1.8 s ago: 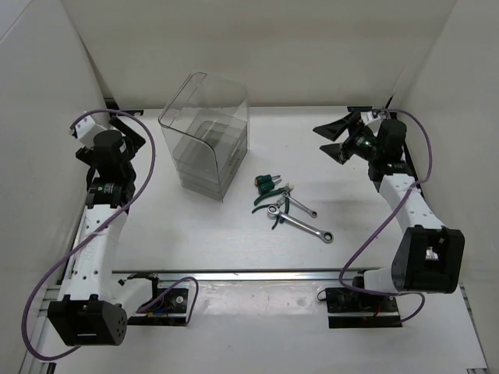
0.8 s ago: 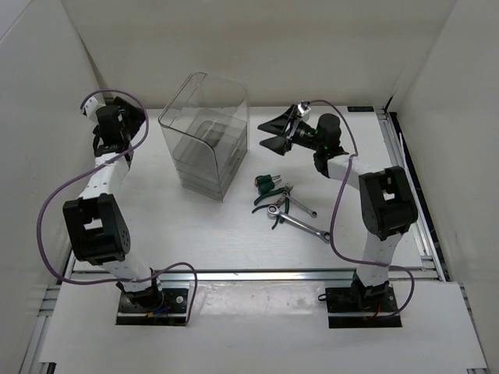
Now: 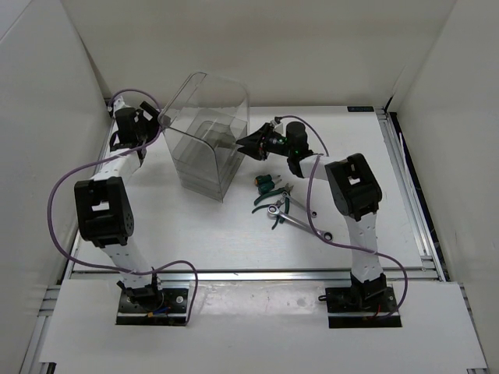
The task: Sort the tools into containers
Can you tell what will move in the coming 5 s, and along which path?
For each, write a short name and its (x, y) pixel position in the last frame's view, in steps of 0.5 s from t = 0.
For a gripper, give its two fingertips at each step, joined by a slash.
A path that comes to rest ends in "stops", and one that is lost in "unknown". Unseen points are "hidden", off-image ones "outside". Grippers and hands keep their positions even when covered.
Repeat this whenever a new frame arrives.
clear hinged lid: (211, 118) (210, 118) (210, 118) (213, 118) (216, 118) (218, 118) (219, 118) (220, 117) (221, 117) stops
robot's left gripper: (153, 133)/(167, 118) (159, 132)/(173, 118) (145, 135)/(159, 120) (133, 122)/(146, 107) (177, 151)/(190, 145) (193, 164)/(206, 163) (198, 162)/(211, 159) (203, 156)/(215, 154) (208, 155)/(220, 151) (217, 153)/(229, 148) (227, 158)/(239, 154)
robot's right gripper: (237, 142)/(238, 148) (235, 141)/(235, 142) (236, 142)/(236, 142) (244, 140)/(244, 140) (247, 143)/(247, 143) (250, 143)/(250, 143) (253, 142)/(253, 142) (255, 141)/(255, 141) (255, 139)/(255, 139) (257, 137)/(257, 137) (258, 136)/(258, 136)

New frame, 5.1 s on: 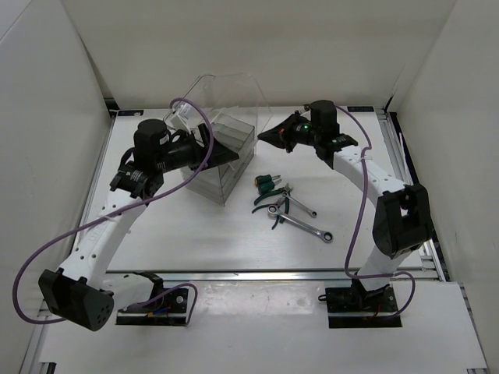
clear hinged lid: (225, 115) (226, 113) (227, 111) (229, 109) (227, 102) (226, 95) (224, 94) stops
small silver wrench: (299, 204) (299, 204) (299, 204) (299, 204) (299, 204) (299, 204) (299, 204) (299, 201) (283, 172) (259, 162) (234, 153)
robot's left gripper: (226, 159)/(238, 155) (230, 159)/(242, 153) (235, 148)/(236, 148) (234, 147)/(234, 147) (227, 133)/(228, 133) (219, 121)/(219, 120) (214, 120)/(214, 120) stops
robot's right gripper: (258, 136)/(258, 136) (259, 135)/(259, 135) (262, 131)/(262, 131) (285, 124)/(293, 142) (299, 170)/(320, 178) (289, 202)/(307, 196) (294, 206)/(306, 201) (298, 200)/(298, 200) (277, 164)/(277, 164) (230, 135)/(230, 135) (224, 134)/(225, 135)

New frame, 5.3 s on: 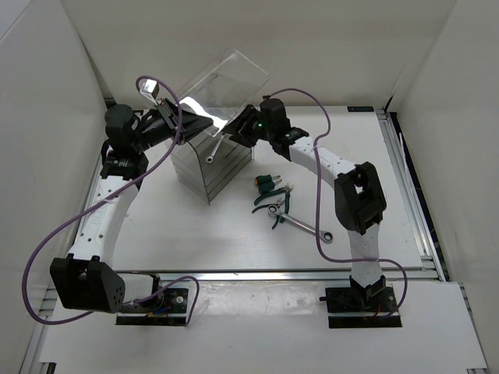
clear hinged lid: (221, 93) (221, 95) (221, 96) (221, 97) (221, 97) (220, 97) (220, 97) (217, 95) (214, 93) stops
small silver wrench: (217, 146) (215, 147) (214, 147) (214, 147) (214, 147) (213, 147) (213, 147) (211, 146) (209, 145) stops
large silver wrench: (300, 224) (300, 224) (300, 224) (300, 224) (296, 220) (280, 205) (250, 173) (223, 143) (214, 134) (212, 141) (210, 151)
robot's right gripper: (223, 130)/(230, 137) (258, 143)/(281, 146) (285, 195)/(305, 190) (288, 223)/(305, 212) (293, 224)/(296, 222) (288, 219)/(291, 217) (239, 166)/(241, 167) (216, 138)/(218, 140) (208, 129)/(210, 130) (210, 135)/(213, 137) (215, 135)/(225, 141)

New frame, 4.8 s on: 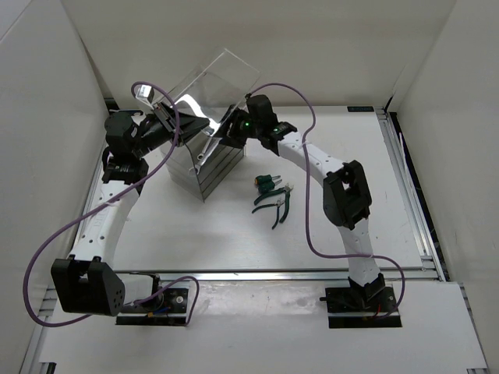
clear hinged lid: (212, 93) (211, 101) (209, 109) (203, 118) (202, 118) (202, 118) (202, 118) (202, 118) (200, 117) stops
robot's left gripper: (210, 120)/(210, 120) (210, 129)/(210, 126) (209, 156)/(212, 138) (193, 132)/(200, 120) (173, 111)/(182, 93) (179, 125)/(188, 107) (184, 126)/(191, 109) (187, 129)/(193, 112) stops
robot's right gripper: (209, 135)/(218, 142) (240, 122)/(248, 129) (237, 121)/(242, 128) (274, 148)/(279, 159) (243, 158)/(246, 163) (230, 156)/(232, 161) (223, 157)/(225, 161) (222, 160)/(222, 160) (222, 159)/(222, 160) (222, 158)/(222, 158) (232, 162)/(232, 162)

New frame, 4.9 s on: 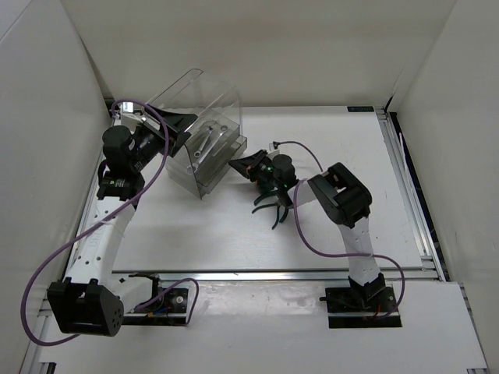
clear plastic drawer: (211, 160) (220, 164) stops
small green-handled cutters: (271, 211) (271, 211) (271, 211) (271, 211) (271, 211) (271, 211) (272, 213) (280, 217) stops
robot's right gripper: (231, 161)/(231, 161) (246, 171)/(246, 171) (253, 167)/(257, 172) (273, 180)/(283, 186) (271, 180)/(281, 186) (267, 180)/(277, 186) (266, 183)/(270, 186) (274, 177)/(274, 177) (235, 147)/(235, 147) (234, 159)/(234, 159) (266, 163)/(272, 167)

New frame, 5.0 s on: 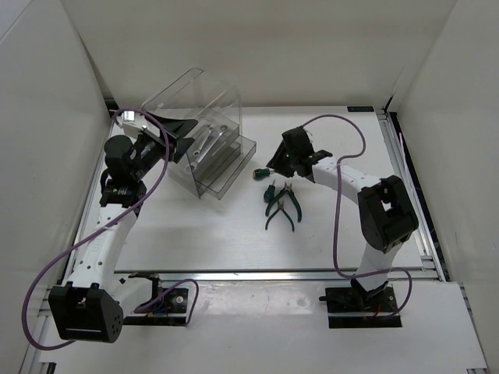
green screwdriver with orange cap: (264, 173) (264, 173) (264, 173) (264, 173) (264, 173) (264, 173) (264, 173) (263, 172) (260, 170) (260, 165) (261, 161)
stubby green screwdriver: (270, 192) (270, 191) (269, 186) (261, 169) (238, 155) (224, 158) stops
robot's left gripper: (192, 138)/(195, 121) (193, 148)/(197, 129) (193, 149)/(197, 130) stops
robot's right gripper: (267, 165)/(274, 169) (269, 188)/(276, 190) (269, 186)/(273, 188) (263, 166)/(268, 168) (225, 141)/(228, 143) (223, 151)/(228, 154) (262, 139)/(268, 146) (265, 162)/(271, 172) (262, 165)/(267, 174) (265, 171)/(267, 174) (251, 146)/(254, 150)

